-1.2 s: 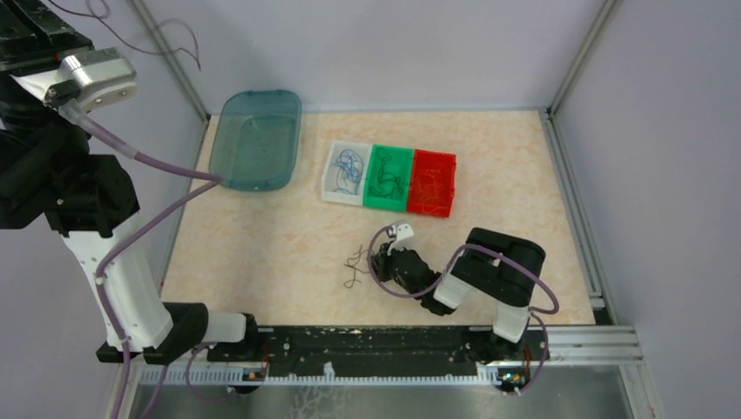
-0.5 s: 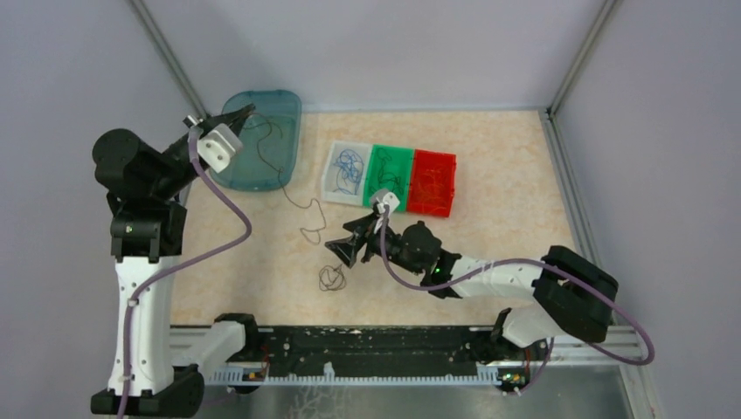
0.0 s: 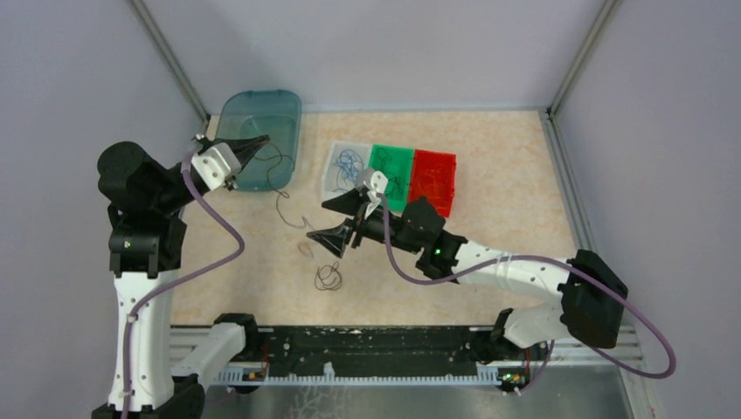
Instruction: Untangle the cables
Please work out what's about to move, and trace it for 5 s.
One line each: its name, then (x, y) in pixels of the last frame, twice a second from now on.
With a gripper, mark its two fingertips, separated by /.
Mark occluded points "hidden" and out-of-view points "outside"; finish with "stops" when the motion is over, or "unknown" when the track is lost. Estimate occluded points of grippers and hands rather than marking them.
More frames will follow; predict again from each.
thin dark brown cable: (287, 201) (296, 207) (293, 198) (304, 184) (353, 152) (397, 148) (391, 172) stops
robot's left gripper: (269, 137)/(269, 137) (276, 145)/(276, 145) (276, 147)/(276, 147) (276, 150)/(277, 151) (282, 175)/(300, 205) (281, 188)/(298, 219) (280, 187)/(298, 218) (279, 185)/(297, 216) stops
robot's right gripper: (307, 232)/(321, 204) (285, 242)/(290, 219) (279, 226)/(284, 213) (287, 209)/(288, 208) (343, 146)/(344, 146) (370, 145)/(371, 145) (367, 158)/(367, 158) (365, 160)/(367, 159) (370, 172)/(383, 171) (374, 155)/(387, 153) (342, 209)/(361, 191)

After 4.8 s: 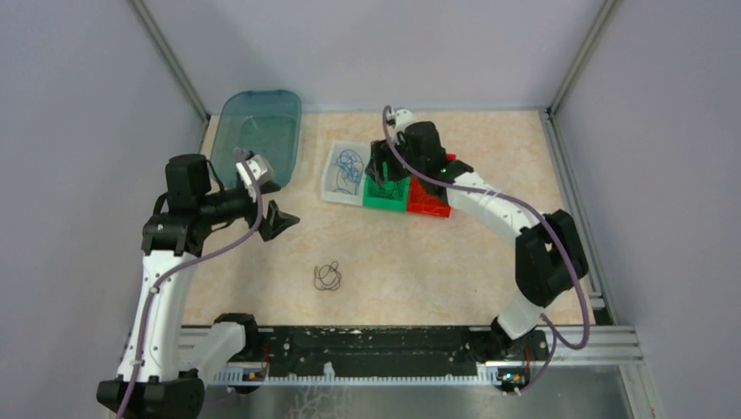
thin dark brown cable: (328, 277) (328, 277) (326, 275) (322, 272) (330, 227) (391, 177) stops
robot's left gripper: (281, 188)/(299, 218) (280, 185)/(300, 209) (277, 181)/(298, 204) (276, 180)/(298, 203) (274, 176)/(296, 199) (273, 175)/(296, 199) (273, 175)/(296, 198) (274, 175)/(296, 197) (272, 166)/(296, 188) (271, 180)/(295, 194) (277, 207)/(302, 217)
robot's right gripper: (366, 170)/(386, 163) (337, 231)/(352, 209) (332, 268)/(342, 246) (326, 276)/(327, 272) (337, 220)/(337, 220) (388, 163)/(388, 163) (391, 166)/(391, 166) (390, 173)/(396, 170) (383, 157)/(409, 146) (459, 145)/(497, 149) (503, 211)/(535, 225)

